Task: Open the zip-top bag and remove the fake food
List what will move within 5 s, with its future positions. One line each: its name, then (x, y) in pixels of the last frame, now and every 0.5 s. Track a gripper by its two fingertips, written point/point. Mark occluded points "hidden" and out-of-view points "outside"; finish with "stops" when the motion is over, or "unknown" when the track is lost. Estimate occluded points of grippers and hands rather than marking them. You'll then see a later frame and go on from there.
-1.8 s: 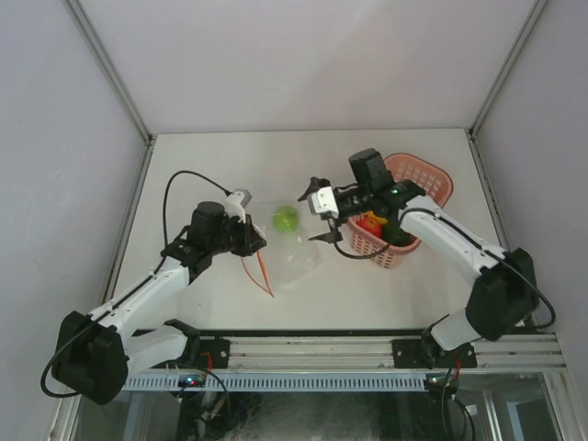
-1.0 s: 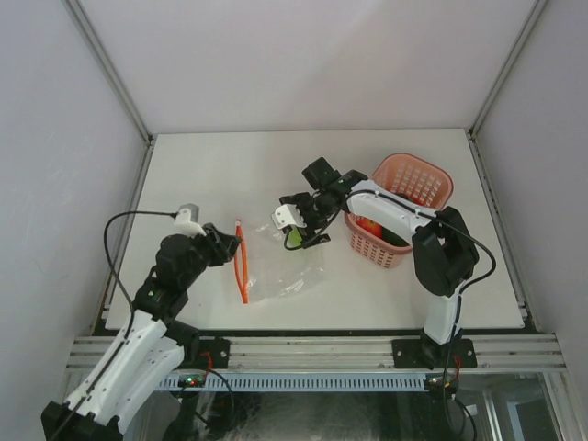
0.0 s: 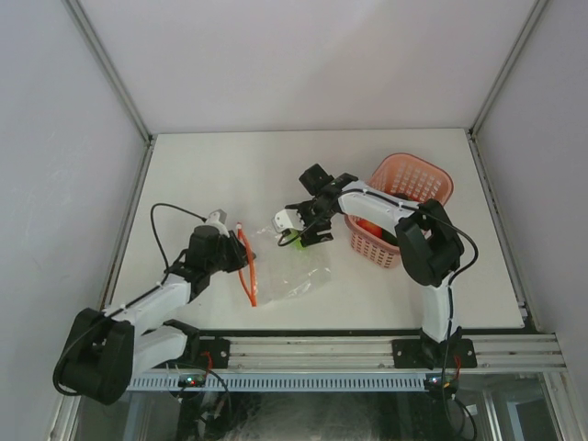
green fake apple: (298, 237) (295, 242) (292, 247) (288, 252) (283, 253) (279, 253) (277, 253) (267, 264) (255, 269) (245, 269) (244, 263)
robot's left gripper: (252, 255)/(253, 255) (261, 256)/(267, 254) (264, 257)/(273, 255) (274, 261)/(286, 263) (270, 260)/(286, 271) (268, 254)/(290, 266) (267, 254)/(283, 264) (258, 265)/(275, 272) (245, 280)/(263, 280) (231, 280)/(249, 276) (235, 272)/(252, 270)
robot's right gripper: (314, 242)/(304, 222) (305, 235)/(305, 235) (306, 249)/(296, 231) (298, 247)/(295, 242) (295, 252)/(295, 251) (292, 259)/(292, 258) (294, 254)/(294, 253) (297, 240)/(297, 239) (298, 238)/(298, 238) (298, 243)/(295, 231) (296, 235)/(287, 204)

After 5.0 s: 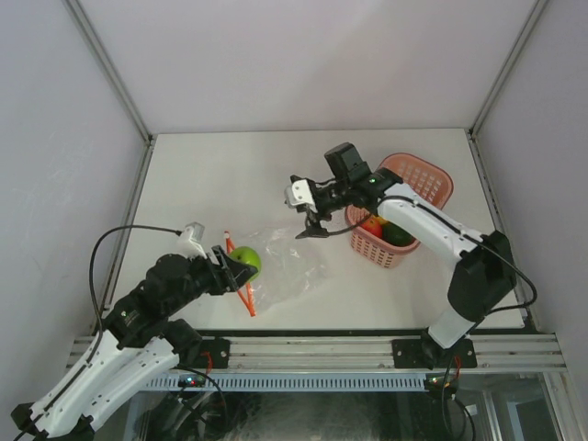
green fake apple: (244, 263) (264, 252) (285, 242) (290, 235) (295, 229) (334, 189) (371, 161) (388, 155) (398, 167) (402, 179) (399, 180)
robot's left gripper: (238, 271)/(254, 268) (273, 251)/(280, 248) (284, 248)/(288, 245) (282, 249)/(286, 244) (261, 247)/(265, 250) (234, 249)/(253, 250) (226, 254)/(246, 253) (222, 258)/(242, 255) stops
robot's right gripper: (296, 236)/(287, 204) (300, 255)/(282, 219) (292, 261)/(273, 228) (292, 260)/(275, 231) (302, 244)/(288, 215) (334, 203)/(335, 172) (366, 172)/(381, 149) (381, 165)/(400, 145) (391, 180)/(410, 162) (396, 180)/(419, 159) (397, 172)/(423, 148)

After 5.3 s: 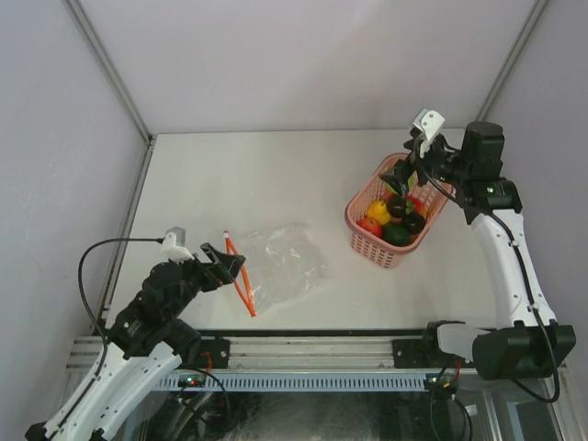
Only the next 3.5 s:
robot's left gripper: (219, 264)/(242, 256) (199, 213)/(227, 212) (145, 162)/(176, 167) (143, 174)/(176, 180) (147, 176)/(180, 183) (156, 177)/(189, 185) stops
robot's right gripper: (380, 174)/(403, 145) (397, 153)/(426, 124) (435, 119)/(485, 88) (438, 113)/(481, 95) (441, 116)/(484, 101) (443, 119)/(485, 104) stops

